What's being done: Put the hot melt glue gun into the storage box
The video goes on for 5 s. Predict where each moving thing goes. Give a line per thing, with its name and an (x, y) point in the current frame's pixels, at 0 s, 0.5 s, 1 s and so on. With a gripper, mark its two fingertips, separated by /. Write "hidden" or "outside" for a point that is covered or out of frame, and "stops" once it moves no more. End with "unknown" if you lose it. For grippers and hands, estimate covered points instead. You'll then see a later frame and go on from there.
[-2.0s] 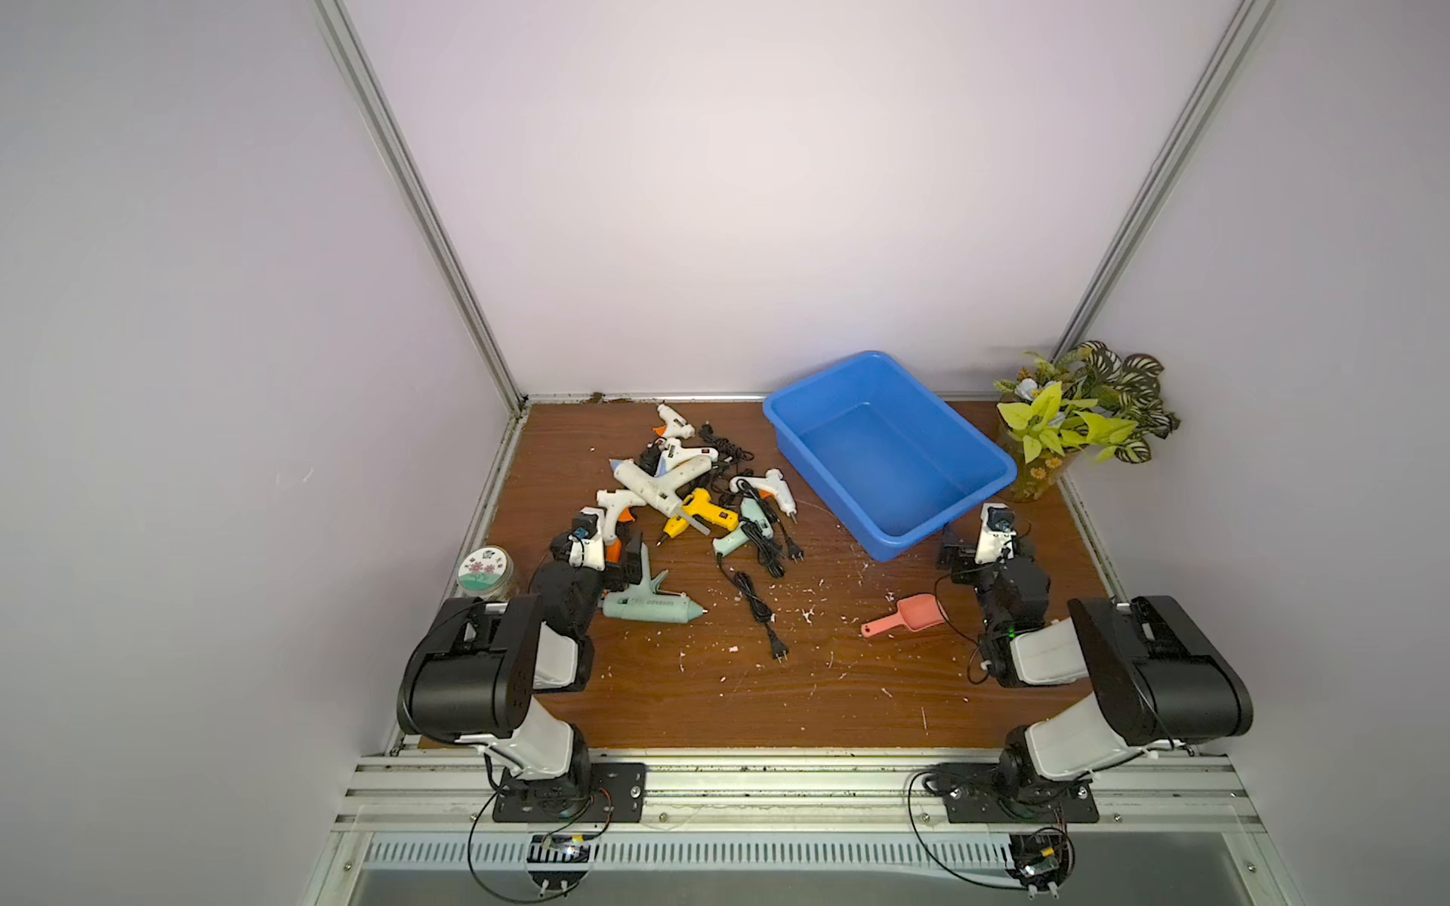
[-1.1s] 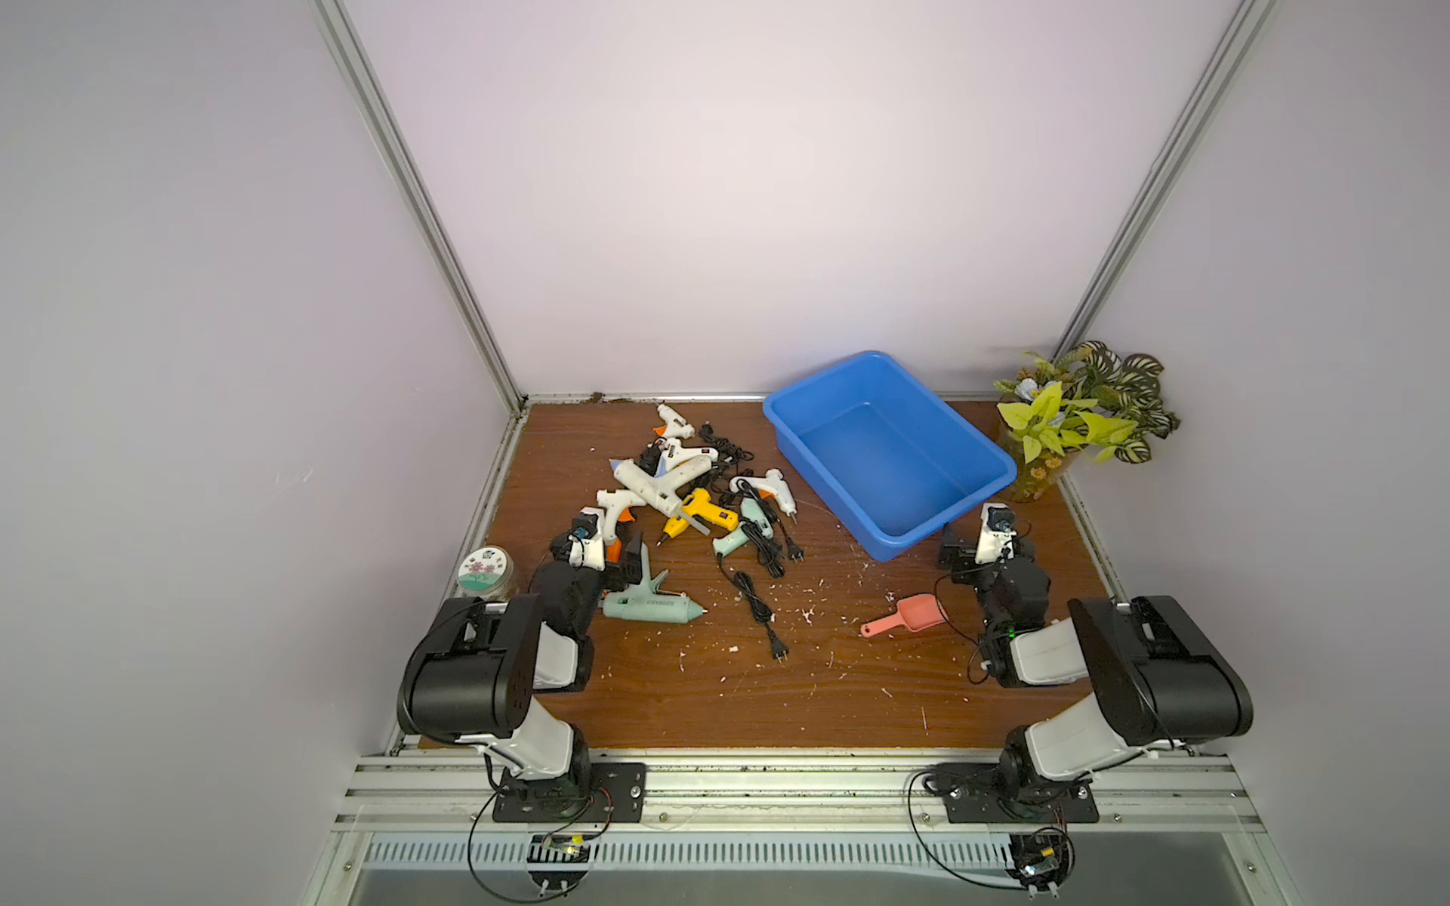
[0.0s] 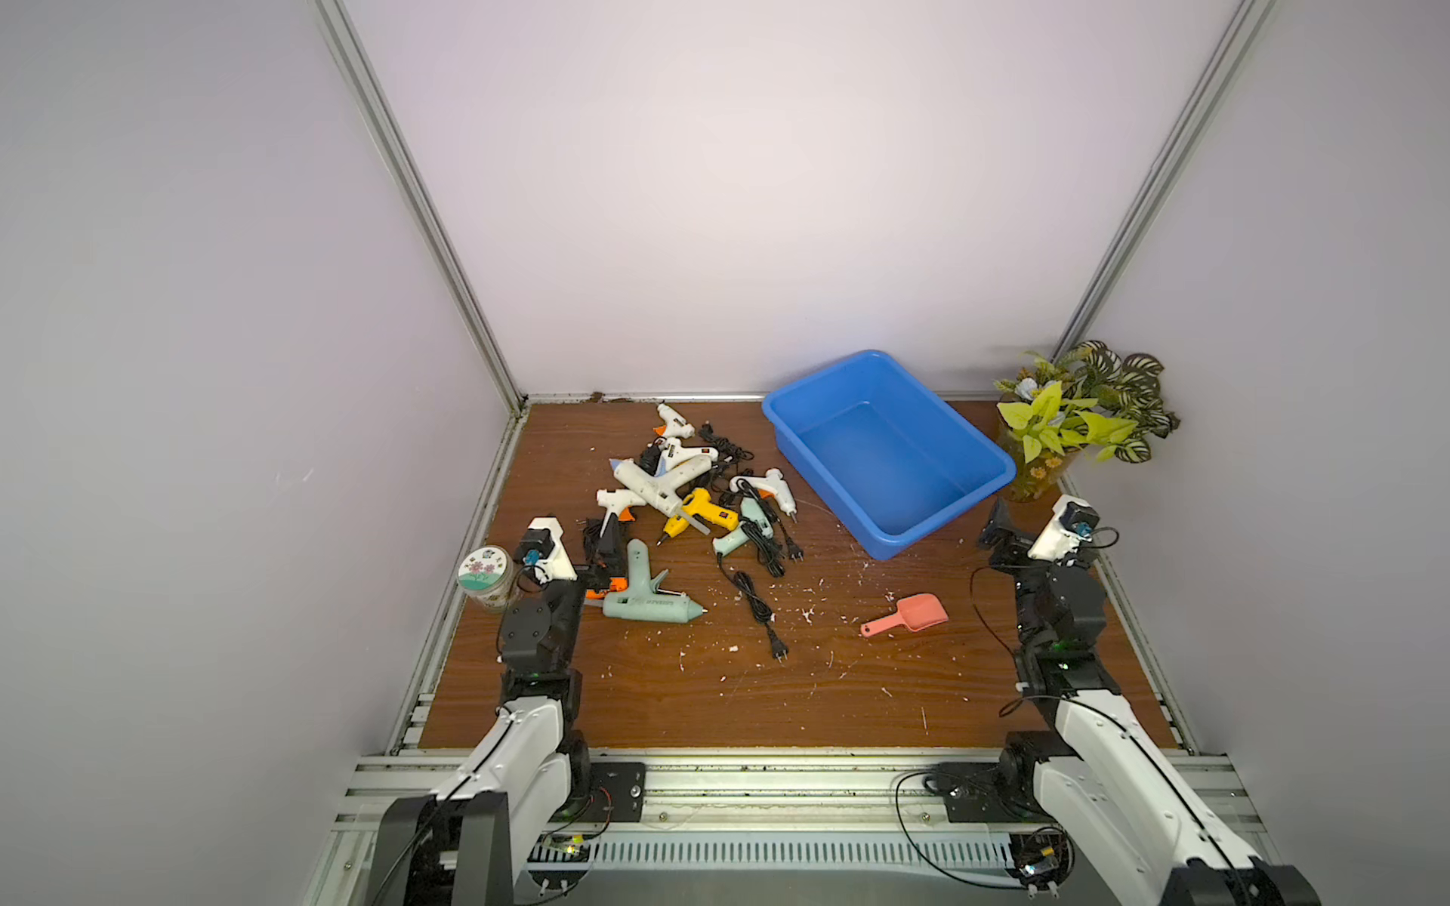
large mint green glue gun: (648, 596) (648, 596) (648, 596) (648, 596) (647, 596) (655, 594) (689, 588) (705, 561) (710, 492) (748, 424) (840, 358)
large white glue gun with blue tip: (661, 487) (661, 487) (661, 487) (661, 487) (661, 487) (667, 489) (687, 497) (709, 507) hidden (707, 528) (707, 528)
small white glue gun with orange trigger: (616, 510) (616, 510) (616, 510) (616, 510) (616, 510) (624, 514) (651, 531) (662, 533) (644, 540) stops
robot's left gripper: (555, 516)/(613, 516) (553, 525)/(600, 507) (559, 545)/(598, 516) (552, 555)/(591, 523) (550, 560)/(589, 527) (550, 561)/(589, 527) (550, 561)/(588, 527) (555, 560)/(593, 526) (564, 552)/(602, 522) (572, 544)/(610, 517) (572, 544)/(610, 516)
robot's right gripper: (997, 500)/(1058, 519) (906, 512)/(962, 511) (751, 541)/(791, 512) (659, 593)/(687, 553) (635, 621)/(657, 580) (659, 623)/(673, 600) (704, 627)/(718, 603) (700, 603)/(714, 579) (706, 534)/(720, 512) (722, 476)/(737, 455) (827, 377)/(854, 367)

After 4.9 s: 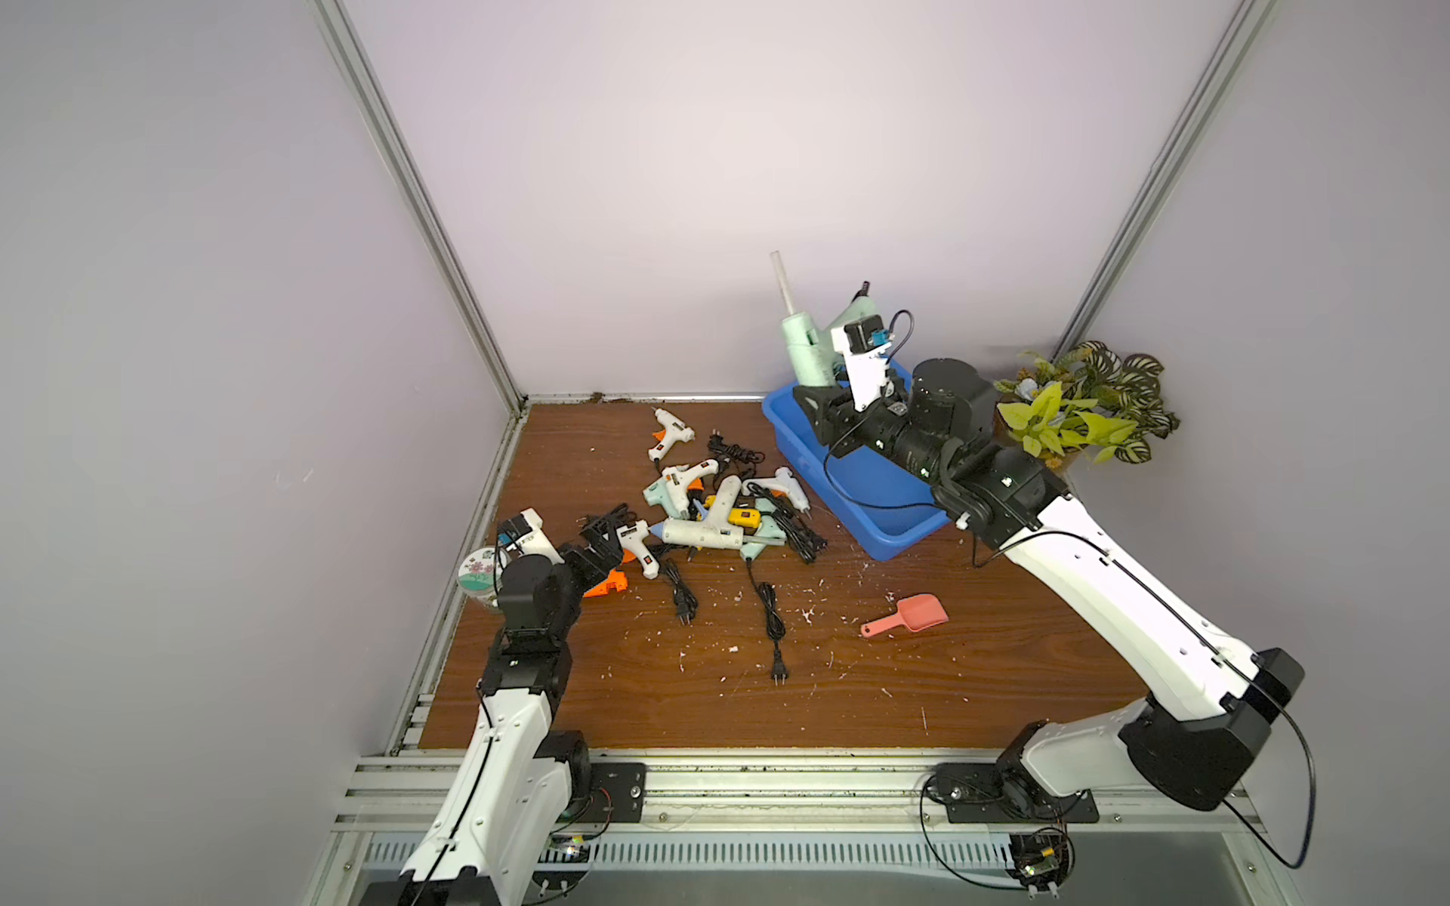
large mint green glue gun: (825, 349) (881, 383) (879, 404) (887, 362) (890, 414) (890, 451) (885, 467) (877, 477) stops
robot's right gripper: (798, 388)/(824, 375) (858, 409)/(883, 405) (854, 445)/(878, 442) (870, 362)/(897, 358) (869, 434)/(895, 429) (874, 466)/(897, 462) (863, 484)/(885, 481) (865, 482)/(898, 478) (832, 457)/(871, 444) (731, 533)/(759, 496) (710, 555)/(731, 518)

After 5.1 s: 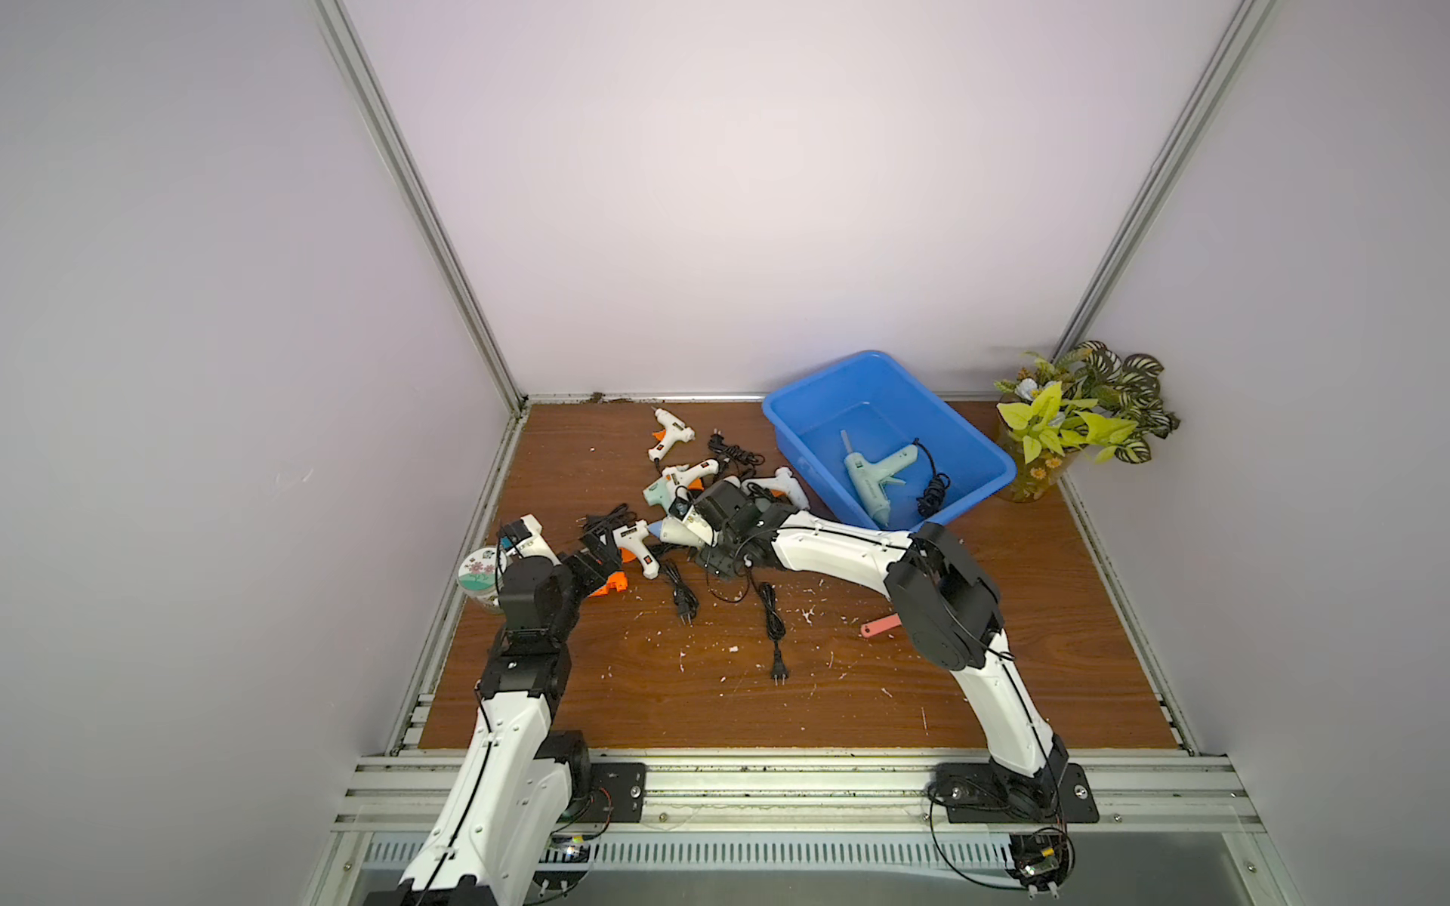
large white glue gun with blue tip: (707, 528) (703, 529) (699, 526) (696, 494) (721, 443) (791, 395) (843, 405) (845, 410) (845, 416) (849, 440) (845, 455)
robot's right gripper: (710, 555)/(730, 521) (709, 557)/(727, 525) (704, 552)/(717, 529) (701, 530)/(716, 507) (714, 479)/(734, 455) (804, 409)/(830, 395) (837, 426)/(859, 418) (840, 428)/(860, 423) (838, 446)/(857, 441) (845, 470)/(864, 465) (844, 456)/(878, 450)

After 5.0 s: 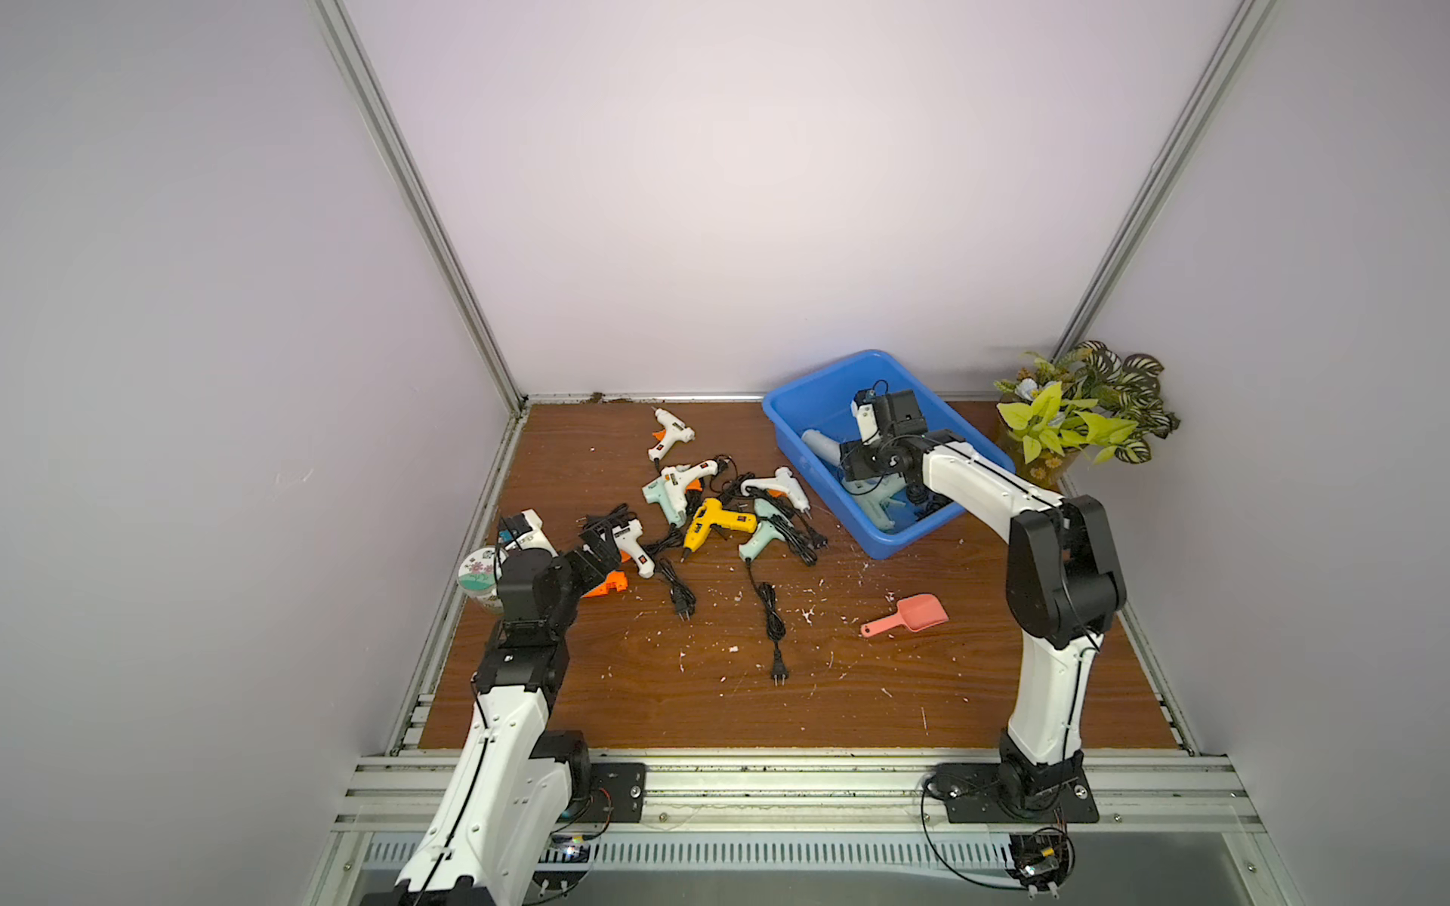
small white glue gun with orange trigger: (632, 544) (632, 544) hidden hidden hidden hidden (625, 529) (639, 498) (699, 493) (726, 492) (737, 492)
robot's left gripper: (564, 553)/(605, 523) (578, 568)/(613, 544) (615, 554)/(650, 535) (625, 559)/(652, 544) (632, 562)/(654, 549) (636, 560)/(656, 548) (636, 548)/(647, 541) (645, 515)/(658, 514) (719, 525)/(731, 532) (737, 523)/(749, 530) (740, 522)/(751, 530)
robot's right gripper: (843, 459)/(876, 453) (854, 456)/(903, 451) (867, 450)/(916, 452) (867, 453)/(915, 456) (867, 455)/(914, 459) (866, 457)/(914, 461) (865, 458)/(912, 461) (833, 464)/(867, 467) (768, 467)/(791, 462) (732, 488)/(751, 481) (729, 500)/(737, 496)

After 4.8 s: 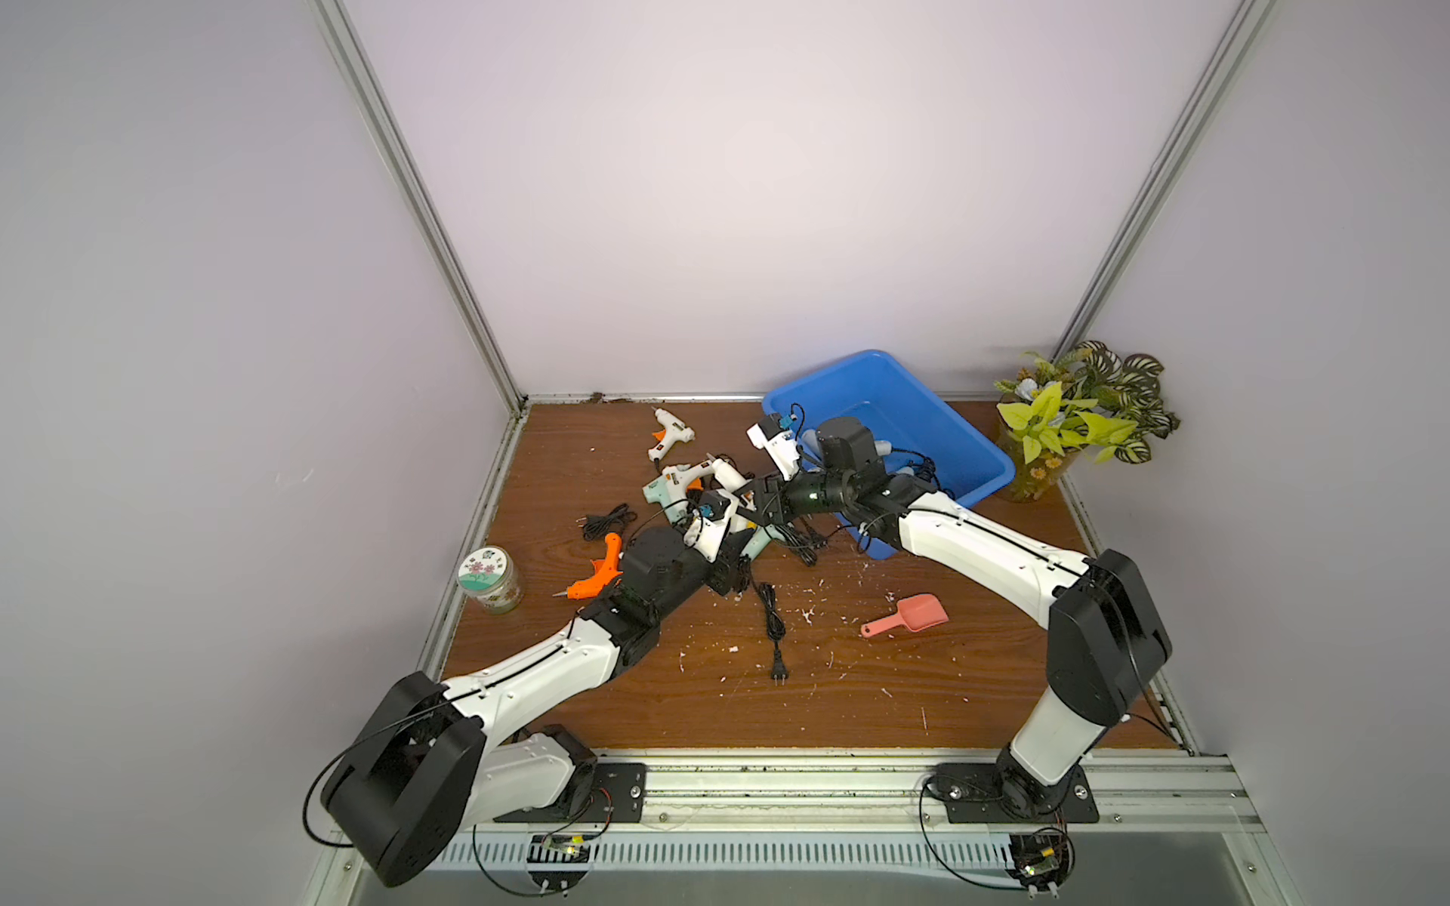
small white glue gun with orange trigger: (734, 492) (741, 494) (831, 406) (891, 357) (870, 387) (861, 408) (857, 420) stops
robot's left gripper: (741, 522)/(753, 530) (718, 505)/(764, 534) (667, 501)/(721, 525) (647, 514)/(704, 520) (600, 534)/(657, 519) (599, 543)/(655, 528) (593, 545)/(648, 530) (583, 549)/(625, 536) (603, 540)/(626, 535) stops
robot's right gripper: (726, 500)/(740, 494) (735, 494)/(743, 491) (806, 398)/(814, 398) (895, 352)/(902, 355) (861, 381)/(867, 385) (853, 401)/(862, 407) (862, 419)/(885, 432) (892, 437)/(919, 450) (912, 445)/(941, 459) stops

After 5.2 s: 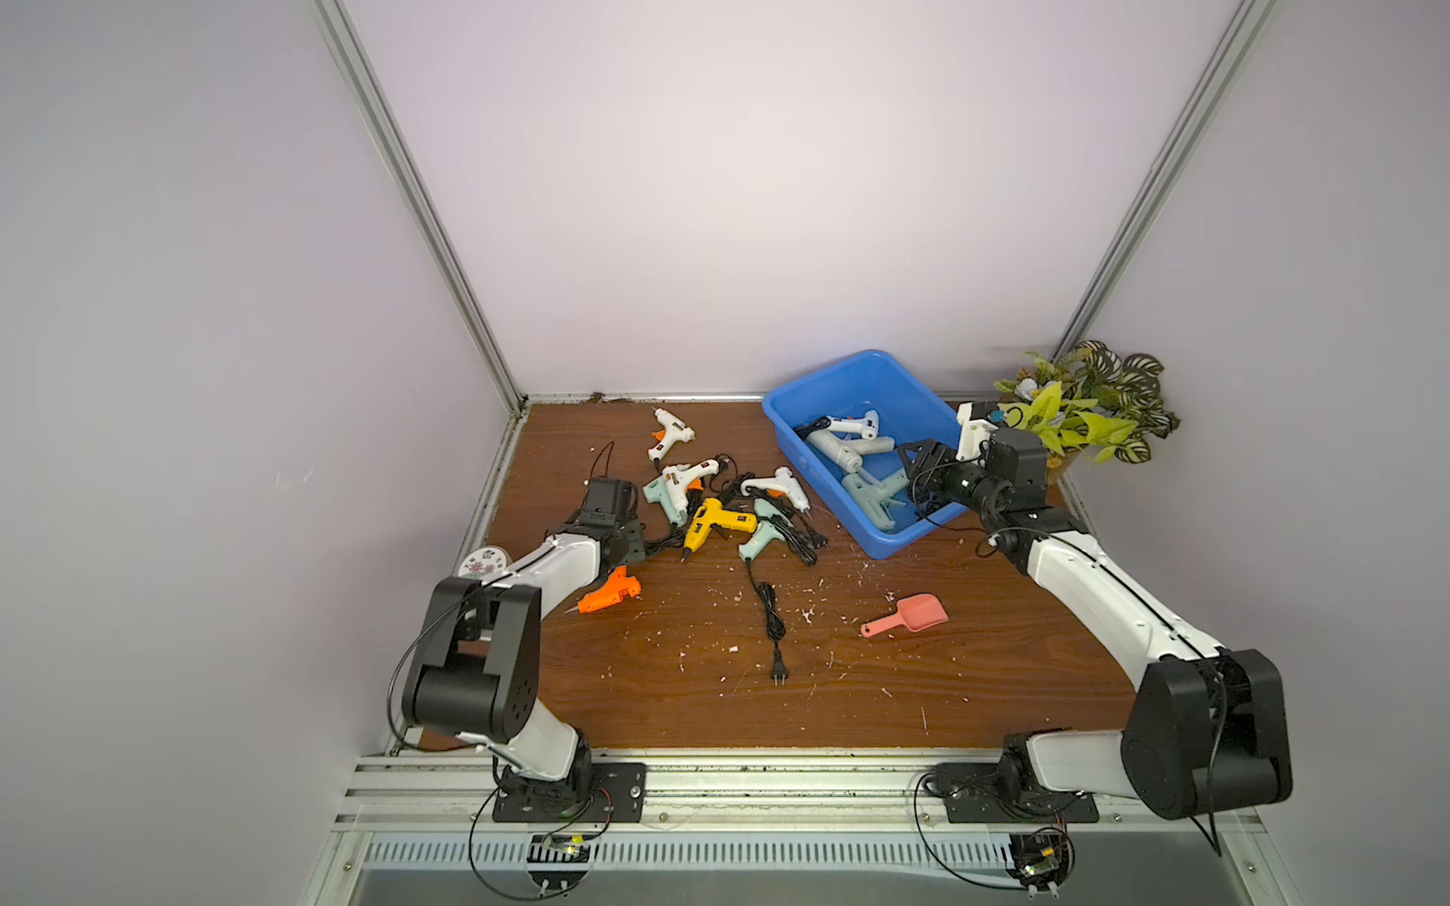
orange glue gun: (607, 580) (623, 564) (659, 548) (664, 539) (666, 537) (671, 531) (714, 498) (816, 414) hidden hidden (913, 451)
robot's left gripper: (613, 545)/(627, 541) (623, 516)/(635, 510) (649, 511)/(655, 504) (651, 502)/(656, 496) (653, 502)/(657, 495) (655, 504)/(659, 497) (656, 506)/(675, 487) (637, 501)/(660, 484) (629, 506)/(655, 488) stops
robot's right gripper: (900, 447)/(923, 458) (824, 473)/(844, 472) (745, 525)/(763, 511) (688, 554)/(708, 528) (666, 556)/(686, 532) (669, 545)/(679, 535) (707, 511)/(718, 504) (835, 416)/(848, 412) (880, 426)/(891, 420) (914, 430)/(925, 425) (900, 445)/(920, 437)

